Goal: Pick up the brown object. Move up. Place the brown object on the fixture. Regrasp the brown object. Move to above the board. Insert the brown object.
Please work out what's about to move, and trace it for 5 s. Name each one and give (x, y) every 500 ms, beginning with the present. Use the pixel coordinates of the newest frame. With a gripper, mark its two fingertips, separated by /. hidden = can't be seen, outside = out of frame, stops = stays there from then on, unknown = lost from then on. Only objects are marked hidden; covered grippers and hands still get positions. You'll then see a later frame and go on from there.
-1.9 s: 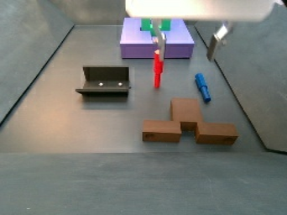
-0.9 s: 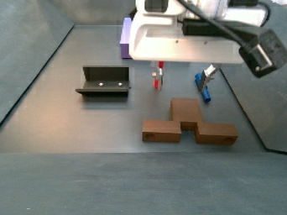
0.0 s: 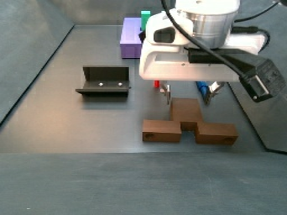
brown T-shaped block: (189, 123) (189, 123) (189, 123) (190, 124) (191, 124) (193, 125) (194, 123) (196, 111) (184, 103) (168, 96) (153, 91)
gripper: (167, 101)/(203, 102) (168, 106)/(203, 107) (168, 107)/(204, 108) (178, 107)/(194, 107) (177, 106)/(193, 107) (179, 108)/(196, 108) (180, 107)/(196, 107) (182, 91)/(200, 91) (170, 84)/(189, 84) (155, 75)/(173, 76) (142, 67)/(161, 68)

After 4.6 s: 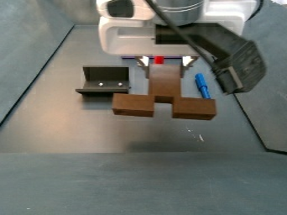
brown T-shaped block: (164, 95) (150, 90) (136, 86) (129, 85) (113, 64) (111, 67) (105, 70) (100, 69) (97, 72) (96, 74) (97, 75)
gripper: (153, 74)/(171, 74) (139, 64)/(158, 66) (128, 58)/(147, 59) (119, 54)/(137, 55) (103, 35)/(121, 36) (101, 37)/(119, 38) (98, 42)/(115, 44) (93, 44)/(109, 45) (88, 47)/(103, 48) (89, 52)/(103, 53) (92, 53)/(106, 54)

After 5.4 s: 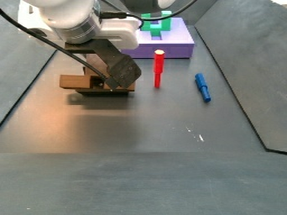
gripper: (91, 55)/(105, 56) (81, 56)/(113, 56) (72, 34)/(106, 33) (63, 13)/(99, 11) (56, 9)/(94, 8) (51, 8)/(91, 9) (50, 10)/(90, 14) (54, 22)/(92, 26) (61, 32)/(97, 35) (68, 39)/(103, 38) (76, 46)/(110, 44)

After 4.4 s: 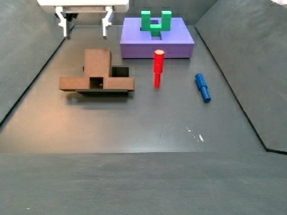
brown T-shaped block: (97, 74) (97, 74) (97, 74) (97, 74) (97, 74) (97, 74) (99, 71) (100, 73) (102, 72) (94, 41) (84, 1)
gripper: (67, 37)/(102, 37) (75, 44)/(109, 43) (77, 50)/(111, 49) (78, 57)/(111, 57) (81, 63)/(114, 63) (82, 63)/(114, 63) (91, 61)/(105, 61) (93, 62)/(108, 62) (95, 62)/(109, 62) (89, 42)/(105, 42) outside

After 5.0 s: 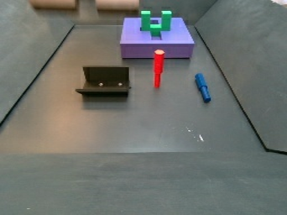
brown T-shaped block: (84, 1) hidden hidden hidden hidden hidden hidden hidden (152, 4) stops

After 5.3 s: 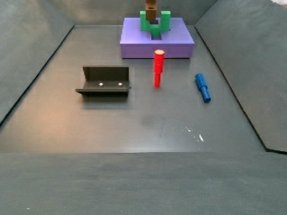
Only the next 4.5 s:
brown T-shaped block: (151, 4) (157, 4) (156, 7) (156, 11) (155, 14) stops
gripper: outside outside outside outside outside/(153, 0) outside/(153, 1) outside outside/(154, 0) outside outside/(154, 3)

